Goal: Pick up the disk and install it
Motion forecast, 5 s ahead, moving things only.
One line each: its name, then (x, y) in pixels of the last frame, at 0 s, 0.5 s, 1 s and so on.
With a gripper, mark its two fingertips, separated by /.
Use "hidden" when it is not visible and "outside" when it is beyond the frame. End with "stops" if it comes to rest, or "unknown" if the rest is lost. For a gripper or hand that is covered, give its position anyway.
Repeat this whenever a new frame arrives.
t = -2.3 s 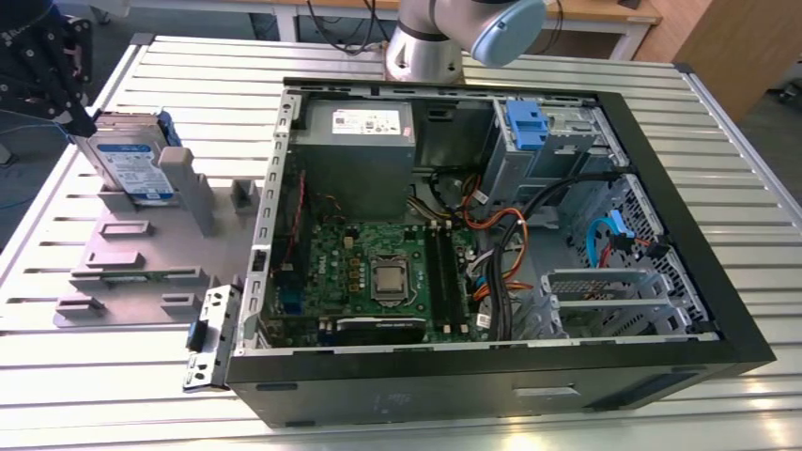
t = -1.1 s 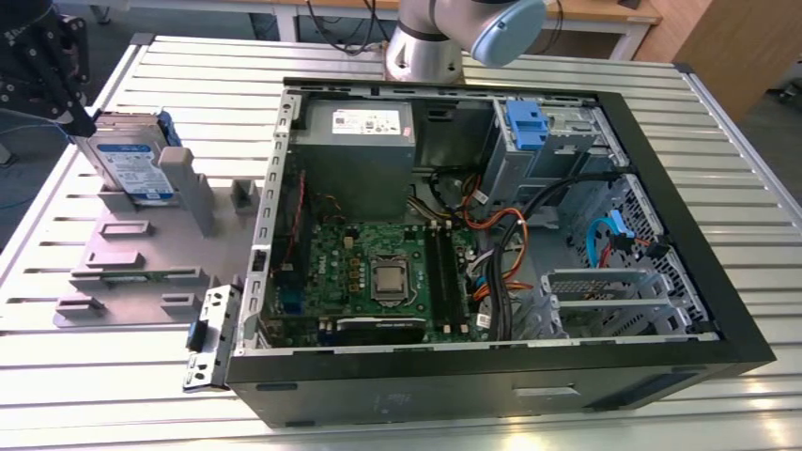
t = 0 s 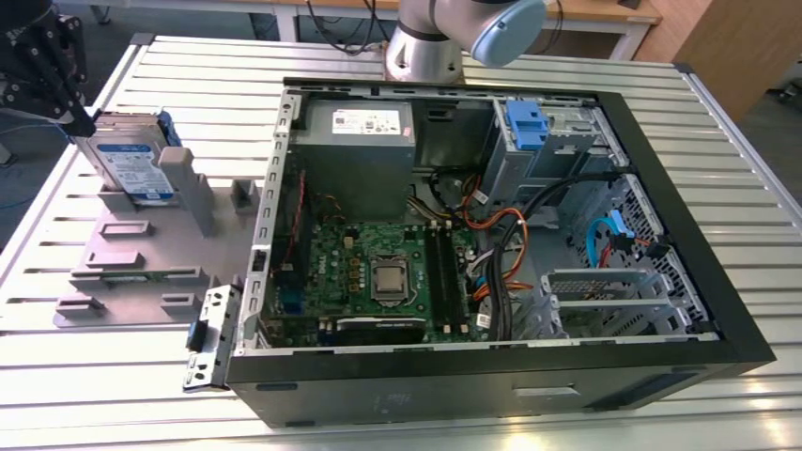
black robot gripper: (85, 135)/(92, 128) (85, 136)/(92, 127) (84, 137)/(92, 127) (83, 137)/(92, 127) (82, 139)/(92, 125) (77, 145)/(95, 118) (74, 149)/(97, 114) (75, 150)/(98, 112) stops

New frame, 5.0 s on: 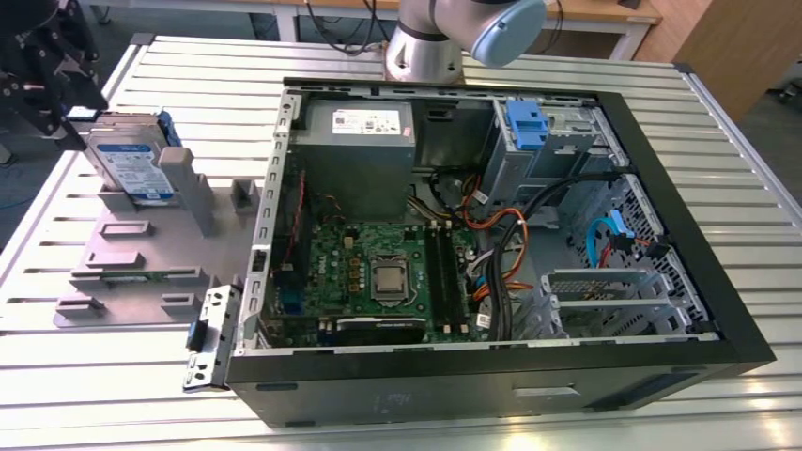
black robot gripper: (79, 149)/(102, 108) (82, 146)/(105, 105) (85, 143)/(108, 104) stops

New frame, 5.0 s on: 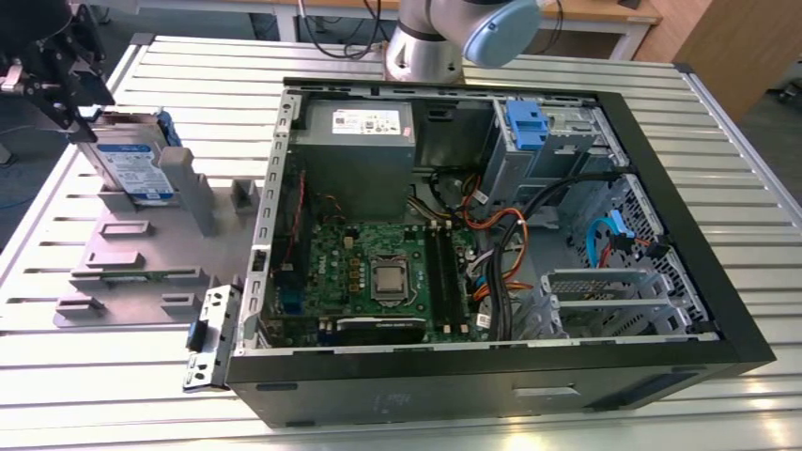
black robot gripper: (89, 142)/(108, 104) (91, 145)/(110, 108) (92, 149)/(111, 112) (94, 153)/(112, 114) (96, 155)/(112, 116) (97, 157)/(113, 117) (99, 157)/(112, 119) (101, 156)/(111, 121) (103, 155)/(110, 124) (104, 154)/(109, 128) (105, 153)/(109, 130)

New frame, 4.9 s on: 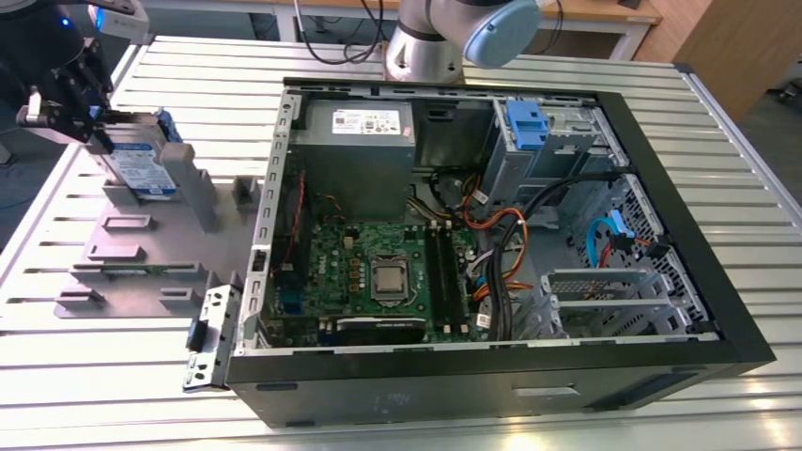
hard disk in blue caddy: (135, 155) (135, 155) (135, 154) (134, 152) (134, 150) (133, 148) (132, 146) (132, 145) (131, 143) stops
black robot gripper: (105, 153)/(109, 130) (104, 153)/(108, 130) (104, 152)/(107, 129) (103, 150)/(107, 128) (102, 148)/(105, 126) (100, 146)/(104, 124) (99, 144)/(103, 122) (98, 142)/(102, 120) (97, 140)/(101, 118) stops

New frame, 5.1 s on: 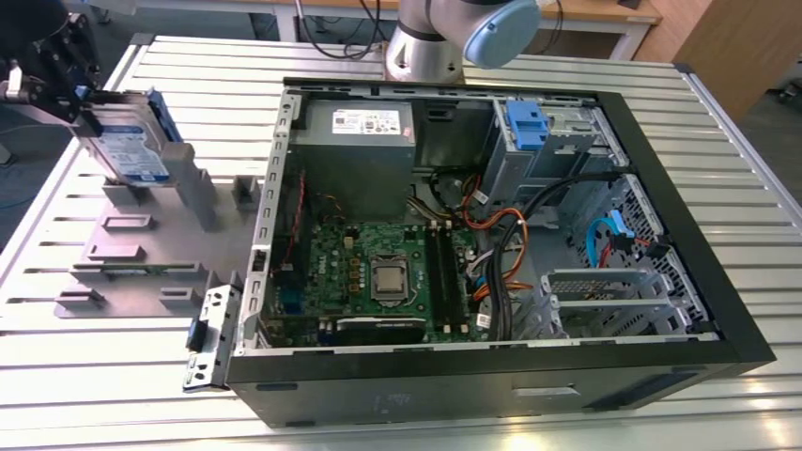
black robot gripper: (94, 135)/(98, 113) (93, 134)/(97, 112) (92, 133)/(96, 110) (92, 132)/(95, 109) (91, 131)/(94, 108) (89, 129)/(93, 106) (87, 127)/(91, 104) (86, 125)/(90, 102) stops

